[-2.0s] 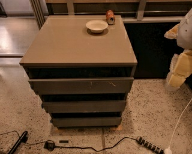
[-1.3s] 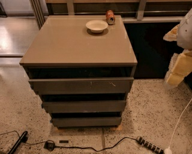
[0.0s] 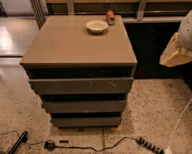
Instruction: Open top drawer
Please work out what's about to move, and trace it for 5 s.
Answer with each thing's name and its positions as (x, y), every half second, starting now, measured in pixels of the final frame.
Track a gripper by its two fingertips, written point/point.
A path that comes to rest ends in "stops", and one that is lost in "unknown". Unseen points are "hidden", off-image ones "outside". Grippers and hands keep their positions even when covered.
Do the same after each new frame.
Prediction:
robot gripper with yellow fingers: (160, 59)/(160, 63) (149, 71)/(149, 75) (139, 81)/(139, 84) (131, 85)/(132, 88) (125, 84)/(125, 87) (118, 83)/(118, 86) (118, 83)/(118, 86) (120, 76)/(119, 92) (123, 69)/(120, 99) (121, 70)/(119, 100) (114, 73)/(112, 100)

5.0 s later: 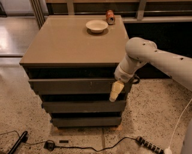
grey top drawer: (81, 82) (81, 82) (81, 83) (80, 86) (80, 87) (79, 90) (79, 91) (79, 93) (79, 94) (79, 96) (79, 97)
robot gripper with yellow fingers: (114, 73)/(112, 100) (115, 74)/(113, 102) (116, 77)/(115, 106) (117, 82)/(119, 113) (117, 84)/(121, 116) (118, 88)/(123, 119) (120, 91)/(126, 122) (122, 93)/(130, 129) (123, 96)/(132, 132) (123, 99)/(133, 136) (123, 104)/(136, 143)

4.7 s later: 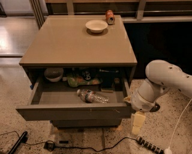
robot gripper with yellow fingers: (124, 100)/(134, 137) (123, 106)/(138, 145) (123, 111)/(141, 153) (122, 102)/(139, 147) (122, 94)/(138, 140) (121, 95)/(136, 140) (117, 98)/(131, 140) (115, 101)/(130, 141) (117, 106)/(136, 148) (119, 112)/(141, 153) (119, 110)/(141, 153)

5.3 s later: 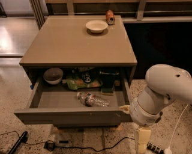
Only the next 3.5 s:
robot gripper with yellow fingers: (119, 108)/(141, 153) (116, 105)/(135, 147) (112, 101)/(130, 140) (110, 103)/(130, 143) (109, 105)/(130, 145) (108, 107)/(131, 148) (108, 109)/(132, 151) (108, 111)/(134, 153)

